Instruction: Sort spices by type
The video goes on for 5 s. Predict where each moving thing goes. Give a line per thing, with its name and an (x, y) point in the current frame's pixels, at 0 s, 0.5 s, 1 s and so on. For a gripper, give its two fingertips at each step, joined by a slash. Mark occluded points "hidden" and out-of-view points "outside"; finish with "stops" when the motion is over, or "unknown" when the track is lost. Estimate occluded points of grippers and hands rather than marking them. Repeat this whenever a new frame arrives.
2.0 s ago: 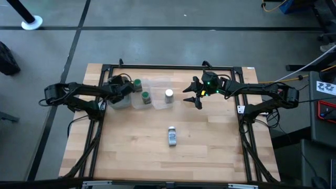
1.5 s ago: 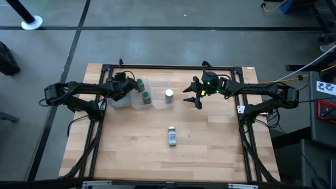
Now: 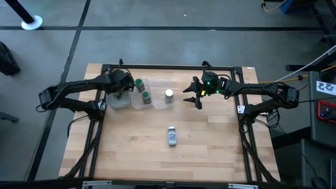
yellow-capped spice jar: (119, 90) (119, 90) (118, 90) (118, 90) (119, 88) (118, 82) (117, 80) (116, 80) (116, 81) stops
robot's left gripper: (117, 81)/(125, 82) (117, 86)/(125, 89) (116, 88)/(123, 91) (116, 89)/(121, 91) (117, 86)/(123, 88) (117, 79)/(123, 79) (115, 80)/(121, 79) (114, 79)/(119, 78) (113, 81)/(119, 80) (113, 81)/(119, 81) (115, 81)/(122, 81)

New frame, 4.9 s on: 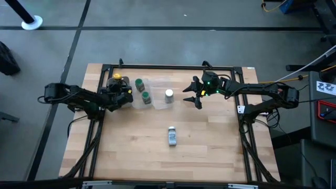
robot's left gripper: (115, 81)/(122, 81) (116, 81)/(122, 81) (114, 81)/(123, 81) (118, 78)/(126, 78) (120, 75)/(128, 76) (129, 80)/(135, 84) (131, 91)/(136, 97) stops
robot's right gripper: (183, 100)/(183, 92) (183, 100)/(183, 92) (183, 100)/(183, 92) (183, 100)/(183, 92) (183, 100)/(183, 92) (184, 113)/(180, 104) (184, 125)/(179, 117) (174, 122)/(174, 113) (173, 121)/(179, 120) (170, 129)/(177, 129) (169, 130)/(177, 131)

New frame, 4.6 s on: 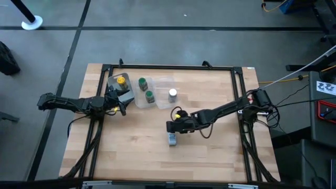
white-capped spice jar: (172, 136) (172, 136) (173, 137) (176, 137) (179, 134) (174, 121) (167, 94) (163, 88) (159, 82) stops
robot's right gripper: (168, 129)/(175, 130) (168, 130)/(176, 131) (168, 133)/(176, 134) (172, 134)/(180, 135) (175, 131)/(182, 131) (169, 122)/(175, 120) (160, 90)/(165, 84) (156, 73)/(159, 67) (153, 79)/(154, 73) (156, 84)/(156, 78) (158, 86)/(158, 80)

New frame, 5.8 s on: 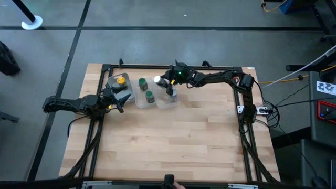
robot's right gripper: (159, 84)/(160, 78) (159, 85)/(160, 77) (157, 83)/(159, 75) (162, 79)/(163, 71) (176, 83)/(178, 75) (196, 89)/(200, 82) (206, 94)/(209, 87) (207, 99)/(210, 92) (206, 102)/(209, 94) stops

